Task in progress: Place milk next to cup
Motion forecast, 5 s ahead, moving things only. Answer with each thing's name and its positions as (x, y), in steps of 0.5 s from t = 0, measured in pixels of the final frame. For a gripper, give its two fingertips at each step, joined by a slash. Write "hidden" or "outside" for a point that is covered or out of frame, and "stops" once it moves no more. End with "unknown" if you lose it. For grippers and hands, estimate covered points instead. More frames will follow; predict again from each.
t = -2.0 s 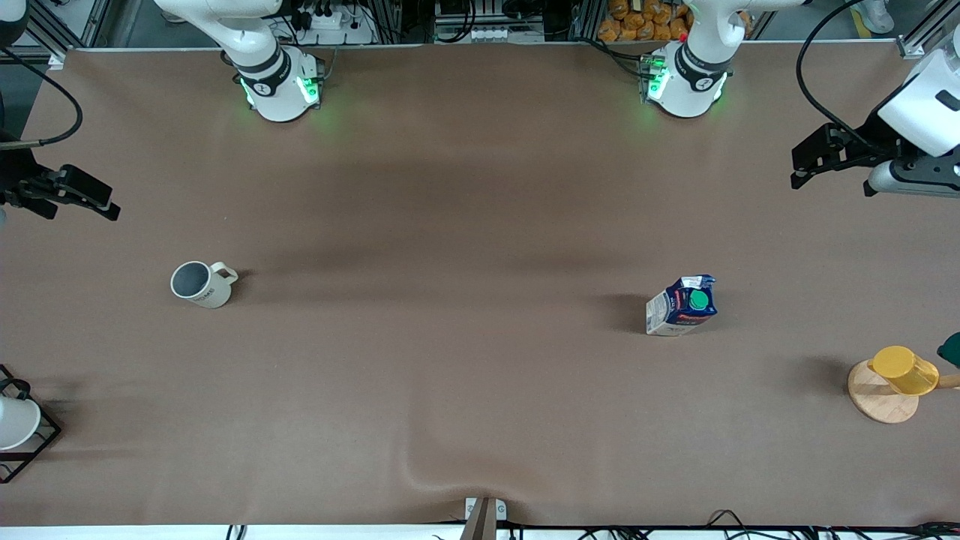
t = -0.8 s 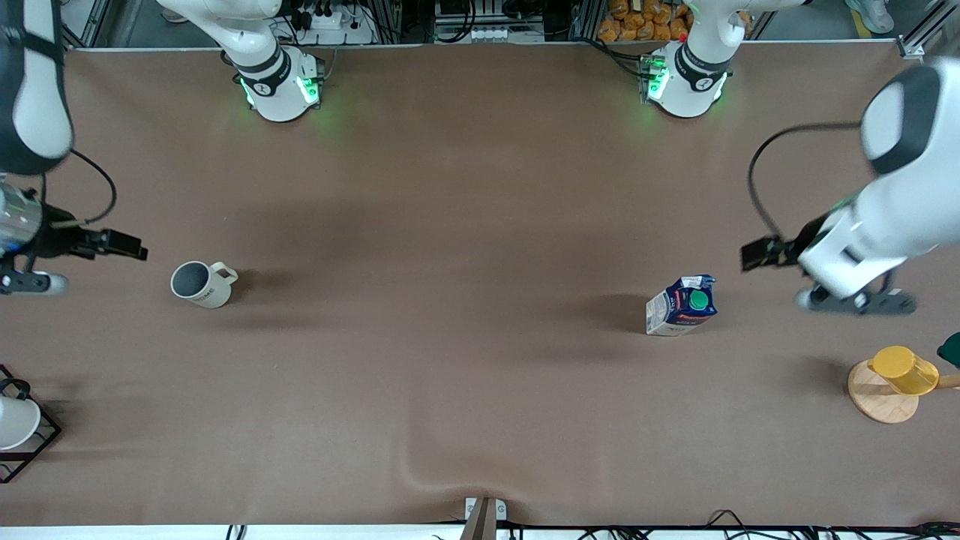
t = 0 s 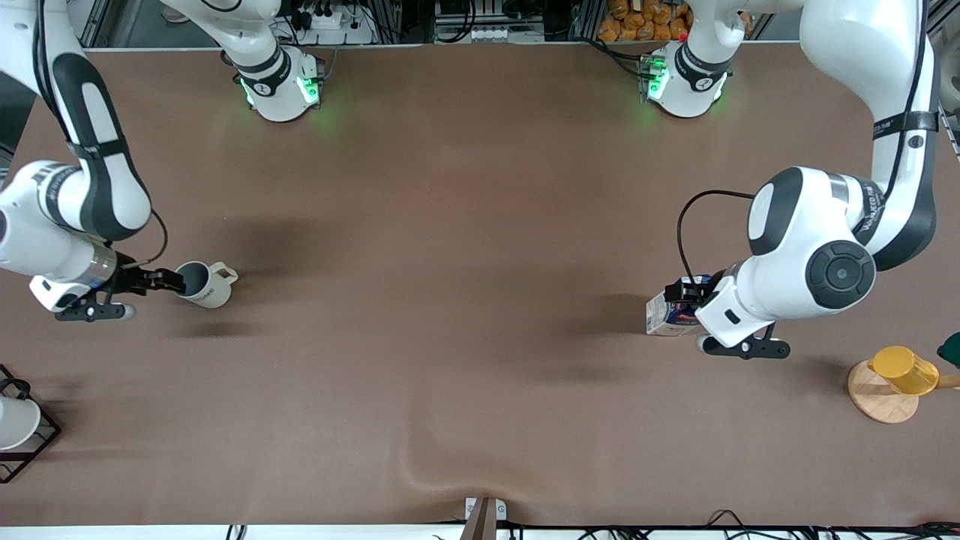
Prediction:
white mug with grey interior: (202, 283) (205, 293) (218, 278) (309, 272) (393, 272) (459, 280) (494, 284) stops
blue and white milk carton: (681, 306) (681, 306) (681, 306) (682, 306) (682, 308) (679, 307) (665, 292) (645, 273) (618, 252) hidden (495, 197)
robot's left gripper: (673, 302)/(722, 305) (666, 302)/(714, 304) (669, 297)/(717, 300) (676, 297)/(703, 298) (689, 302)/(707, 303) (684, 297)/(700, 297) (670, 278)/(687, 278) (660, 264)/(676, 264) (613, 234)/(629, 233) (522, 177)/(537, 175) (478, 182)/(493, 180)
robot's right gripper: (142, 291)/(181, 288) (171, 293)/(178, 293) (188, 277)/(190, 277) (278, 270)/(279, 271) (375, 259)/(377, 260) (451, 263)/(452, 264) (479, 272)/(481, 273) (467, 269)/(485, 283) (374, 254)/(412, 282) (244, 266)/(290, 287) (144, 283)/(192, 291)

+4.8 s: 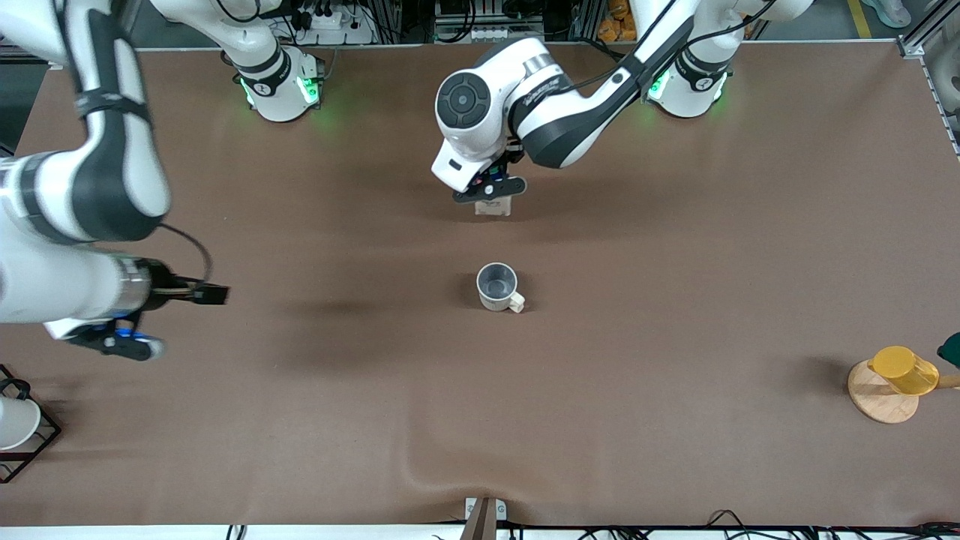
blue and white milk carton: (494, 187) (498, 211) (499, 227) (501, 233) stops
robot's left gripper: (483, 169)/(497, 167) (485, 196)/(499, 194) (488, 213)/(502, 210) (491, 225)/(504, 222) (491, 229)/(505, 226) (485, 234)/(510, 228) (479, 216)/(526, 206) (585, 257)/(638, 247) (702, 236)/(762, 233) (787, 170)/(854, 177) (810, 163)/(879, 167)
robot's right gripper: (178, 280)/(227, 292) (113, 283)/(161, 289) (74, 249)/(126, 253) (72, 189)/(124, 191) (57, 217)/(111, 220) (40, 220)/(97, 224) (32, 220)/(90, 224) stops

